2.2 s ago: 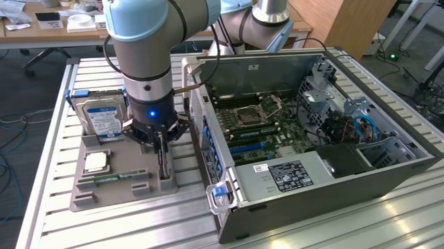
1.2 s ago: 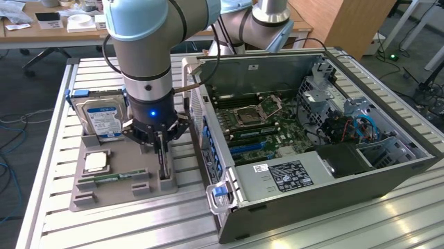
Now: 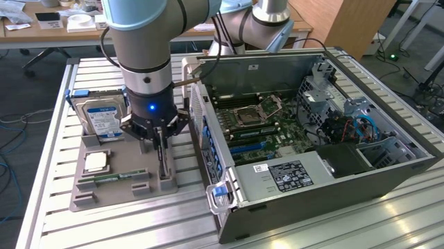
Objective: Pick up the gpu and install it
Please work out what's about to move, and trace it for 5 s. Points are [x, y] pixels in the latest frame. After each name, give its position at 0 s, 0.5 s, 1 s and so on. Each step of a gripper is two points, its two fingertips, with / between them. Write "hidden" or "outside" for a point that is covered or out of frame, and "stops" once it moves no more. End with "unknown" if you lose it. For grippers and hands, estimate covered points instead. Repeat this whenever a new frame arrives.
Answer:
black graphics card: [162, 150] [162, 148] [161, 146] [161, 144] [160, 141] [159, 138] [159, 134] [158, 131] [157, 127] [156, 123] [156, 119]
gripper: [164, 147]/[157, 148] [164, 145]/[156, 146] [164, 143]/[156, 144] [164, 140]/[156, 141] [163, 137]/[155, 138] [163, 134]/[155, 135] [162, 131]/[154, 132] [162, 128]/[154, 129] [162, 124]/[153, 125] [161, 121]/[152, 122] [161, 117]/[152, 118]

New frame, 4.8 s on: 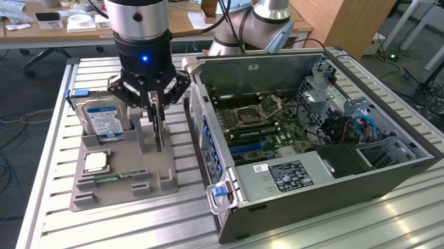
black graphics card: [156, 120] [156, 116] [155, 112] [155, 107] [154, 101] [153, 95] [152, 90] [152, 86] [151, 84] stops
gripper: [161, 119]/[152, 120] [160, 115]/[152, 116] [160, 111]/[151, 112] [159, 106]/[150, 107] [159, 100]/[149, 101] [158, 95]/[148, 95] [157, 90]/[148, 91] [157, 86]/[147, 87] [157, 84]/[147, 85] stops

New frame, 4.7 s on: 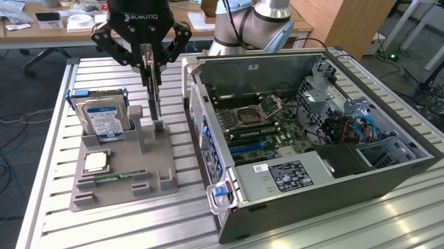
black graphics card: [151, 82] [151, 81] [151, 80] [151, 79] [154, 79] [158, 78] [162, 78] [167, 77] [172, 77] [177, 77] [183, 77]
gripper: [157, 83]/[146, 84] [156, 81]/[146, 81] [156, 80]/[146, 81] [157, 80]/[147, 81] [160, 80]/[149, 81] [163, 80]/[153, 81] [167, 79]/[157, 80] [171, 79]/[161, 80] [176, 79]/[166, 79] [180, 78]/[170, 79] [185, 78]/[175, 78]

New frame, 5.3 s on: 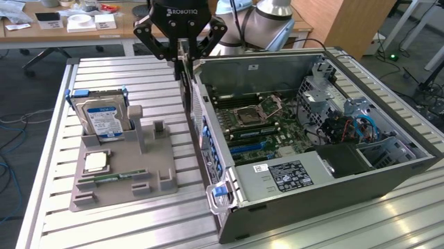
black graphics card: [186, 77] [190, 76] [195, 76] [200, 76] [205, 75] [210, 75] [215, 75] [219, 75] [224, 75] [229, 74] [233, 74]
gripper: [187, 78]/[178, 78] [192, 77]/[182, 78] [196, 77]/[187, 77] [201, 76]/[191, 77] [205, 76]/[196, 77] [210, 76]/[201, 76] [214, 75]/[205, 76] [219, 75]/[210, 75] [223, 74]/[214, 75] [228, 74]/[219, 74] [232, 73]/[223, 74]

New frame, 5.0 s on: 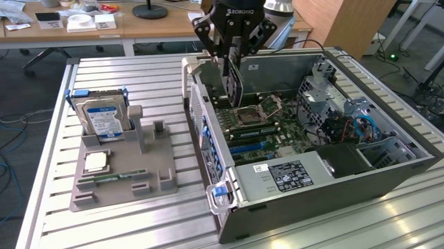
black graphics card: [233, 74] [237, 74] [242, 74] [246, 74] [251, 73] [255, 73] [259, 73] [263, 73] [267, 73] [271, 72] [275, 72]
gripper: [232, 73]/[223, 74] [236, 73]/[228, 74] [241, 73]/[232, 73] [245, 72]/[237, 73] [249, 72]/[241, 72] [254, 71]/[246, 72] [258, 71]/[250, 71] [262, 70]/[254, 71] [265, 70]/[257, 71] [269, 70]/[261, 70] [273, 69]/[265, 70]

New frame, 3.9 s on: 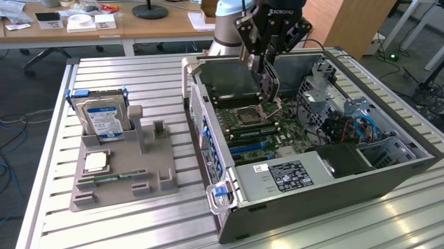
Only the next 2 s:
black graphics card: [266, 73] [271, 72] [275, 72] [279, 72] [283, 72]
gripper: [265, 70]/[257, 71] [268, 70]/[260, 70] [272, 69]/[264, 70] [277, 69]/[269, 69] [281, 68]/[274, 69]

